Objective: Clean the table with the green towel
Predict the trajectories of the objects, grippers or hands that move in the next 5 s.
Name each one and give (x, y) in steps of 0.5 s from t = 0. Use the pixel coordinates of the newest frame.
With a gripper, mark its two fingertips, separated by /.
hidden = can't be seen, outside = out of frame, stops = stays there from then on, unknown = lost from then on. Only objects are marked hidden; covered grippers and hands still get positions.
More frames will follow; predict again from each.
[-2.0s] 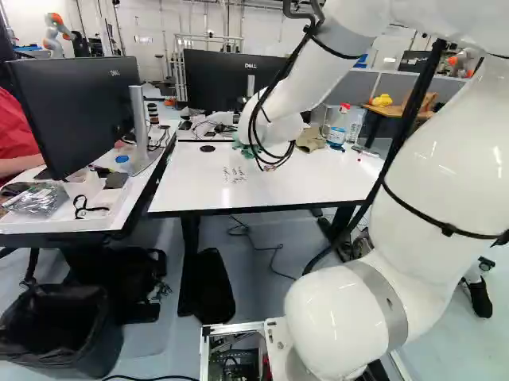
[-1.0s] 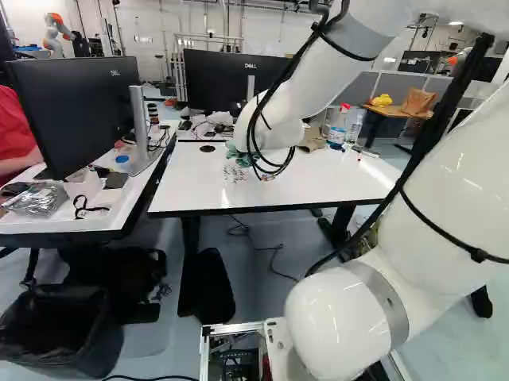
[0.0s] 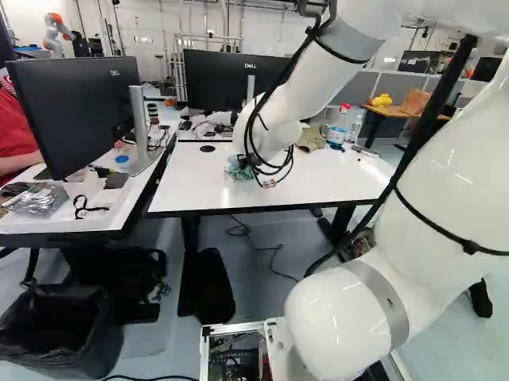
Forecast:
green towel: (241, 168) (241, 171) (240, 173) (241, 174) (242, 173) (243, 168) (243, 163) (236, 161) (230, 164) (229, 168) (228, 173)
robot's right gripper: (242, 169)/(246, 169) (241, 177)/(246, 177) (241, 178)/(246, 178) (241, 179)/(246, 178) (242, 177)/(247, 177) (243, 171)/(248, 171) (242, 165)/(246, 165) (234, 163)/(238, 162) (224, 166)/(229, 165) (219, 171)/(223, 171) (223, 177)/(227, 177)

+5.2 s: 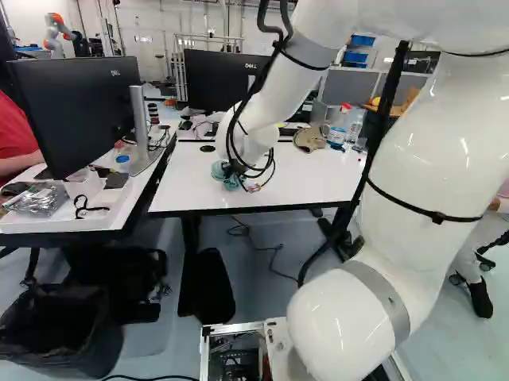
green towel: (227, 175) (237, 173) (241, 168) (241, 163) (235, 161) (232, 163) (231, 168) (235, 171) (244, 169) (253, 164) (262, 161)
robot's right gripper: (227, 179)/(232, 178) (237, 178)/(242, 177) (242, 171)/(247, 171) (242, 166)/(246, 165) (234, 162)/(239, 162) (228, 165)/(233, 165) (228, 171)/(233, 171) (235, 176)/(240, 176) (239, 176)/(244, 175) (250, 168)/(255, 168) (261, 164)/(266, 164)

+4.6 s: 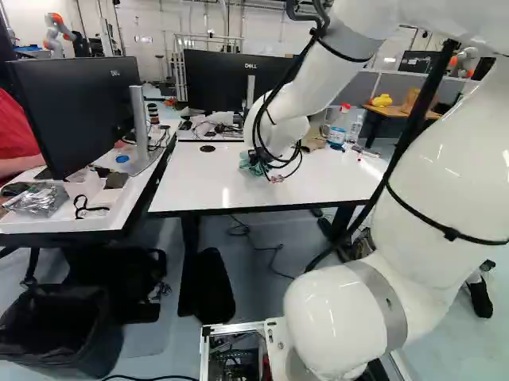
green towel: (254, 163) (263, 161) (263, 161) (258, 154) (248, 150) (236, 148) (227, 151) (220, 157) (217, 162) stops
robot's right gripper: (252, 166)/(257, 166) (261, 163)/(266, 163) (261, 163)/(266, 163) (257, 156)/(262, 156) (246, 152)/(251, 152) (234, 152)/(239, 152) (222, 151)/(227, 150) (217, 159)/(222, 158) (216, 167)/(221, 167) stops

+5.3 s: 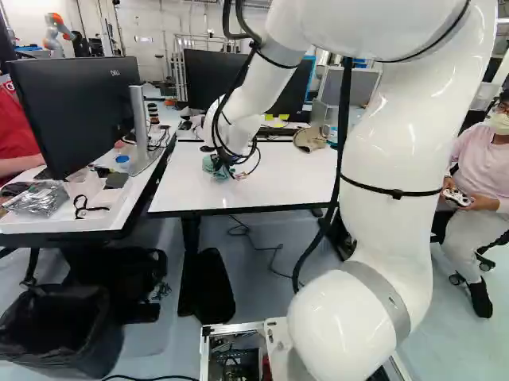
green towel: (218, 166) (226, 167) (235, 166) (243, 163) (243, 160) (235, 159) (224, 160) (221, 164) (227, 165) (237, 165) (246, 163)
robot's right gripper: (217, 172)/(222, 171) (225, 172)/(229, 171) (236, 171)/(241, 171) (245, 167)/(249, 167) (243, 162)/(247, 162) (232, 162)/(236, 162) (221, 164)/(226, 163) (217, 169)/(221, 168) (226, 171)/(231, 170) (238, 170)/(242, 170) (246, 167)/(251, 167)

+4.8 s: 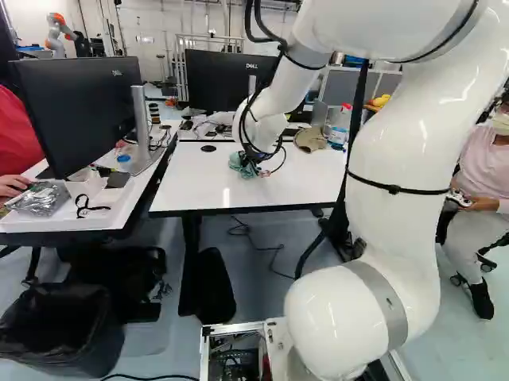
green towel: (243, 164) (244, 160) (238, 159) (231, 161) (226, 164) (233, 168) (240, 166) (247, 165) (254, 163) (258, 159) (262, 156)
robot's right gripper: (244, 169)/(248, 169) (245, 164)/(250, 164) (236, 162)/(241, 162) (227, 164)/(231, 164) (224, 170)/(228, 169) (233, 173)/(237, 173) (244, 173)/(249, 173) (252, 172)/(256, 172) (252, 165)/(257, 165) (253, 158)/(258, 158) (254, 156)/(258, 156)

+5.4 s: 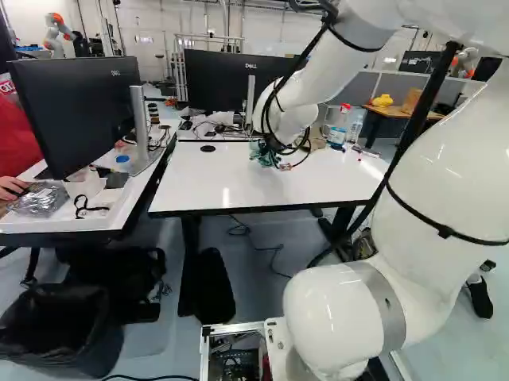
green towel: (265, 153) (275, 151) (286, 150) (294, 147) (298, 145) (297, 149) (293, 161) stops
robot's right gripper: (262, 156)/(267, 157) (273, 155)/(278, 155) (283, 153)/(288, 153) (291, 150)/(295, 150) (293, 148)/(298, 149) (293, 148)/(298, 149) (284, 145)/(310, 149) (283, 145)/(311, 149) (281, 145)/(309, 149) (271, 147)/(300, 150) (263, 150)/(293, 153)

